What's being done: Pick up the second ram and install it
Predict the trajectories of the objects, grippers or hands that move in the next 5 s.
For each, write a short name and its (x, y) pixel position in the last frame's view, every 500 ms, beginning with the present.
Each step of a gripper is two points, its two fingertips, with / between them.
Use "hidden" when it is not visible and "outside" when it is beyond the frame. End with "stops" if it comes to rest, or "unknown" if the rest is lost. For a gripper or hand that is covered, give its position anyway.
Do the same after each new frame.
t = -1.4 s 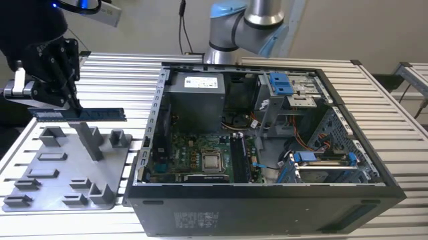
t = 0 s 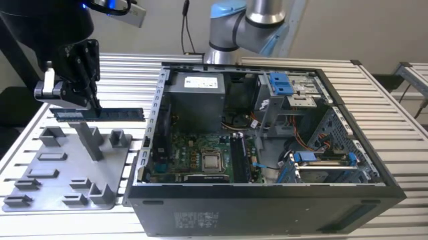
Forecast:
RAM stick with white label: (98, 115) (106, 115) (115, 115) (124, 115) (134, 115) (144, 115) (152, 115) (159, 115) (165, 115) (173, 115) (179, 115)
gripper: (94, 115)/(93, 117) (100, 115)/(100, 117) (111, 115)/(110, 117) (121, 115)/(120, 117) (131, 115)/(131, 117) (140, 115)/(140, 117) (148, 115)/(148, 116) (155, 115)/(154, 116) (161, 115)/(161, 116) (168, 114)/(167, 116) (174, 114)/(174, 116)

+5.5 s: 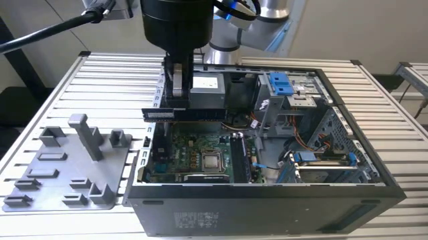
RAM stick with white label: (185, 115) (192, 115) (198, 115) (204, 115) (217, 115) (230, 115) (244, 115) (256, 115) (263, 115) stops
gripper: (181, 114)/(181, 116) (188, 114)/(188, 116) (195, 114)/(195, 116) (202, 114)/(202, 116) (211, 114)/(212, 116) (226, 114)/(226, 115) (240, 114)/(240, 115) (253, 113)/(254, 115) (259, 113)/(260, 115) stops

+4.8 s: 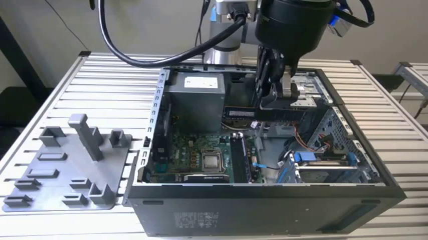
RAM stick with white label: (264, 114) (264, 114) (264, 110) (263, 105) (261, 99) (259, 93) (257, 88) (256, 85) (255, 82) stops
gripper: (260, 113)/(260, 114) (260, 113)/(260, 114) (259, 109)/(259, 110) (257, 103)/(257, 104) (255, 97)/(255, 98) (253, 90)/(253, 92) (252, 86)/(252, 87) (250, 83)/(251, 84) (250, 80)/(250, 82) stops

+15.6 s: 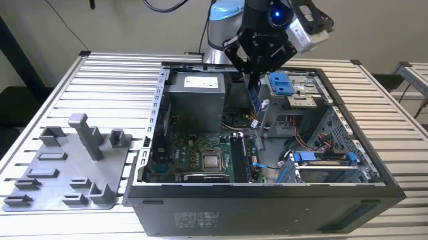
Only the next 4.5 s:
RAM stick with white label: (253, 92) (252, 92) (252, 93) (252, 94) (252, 95) (252, 96) (252, 98) (253, 100) (254, 102) (254, 104)
gripper: (252, 86)/(250, 86) (252, 86)/(250, 86) (252, 86)/(250, 86) (252, 87)/(250, 87) (252, 87)/(250, 87) (252, 88)/(250, 88) (253, 90)/(251, 89) (253, 91)/(252, 91) (254, 93)/(252, 93) (254, 95)/(252, 95)

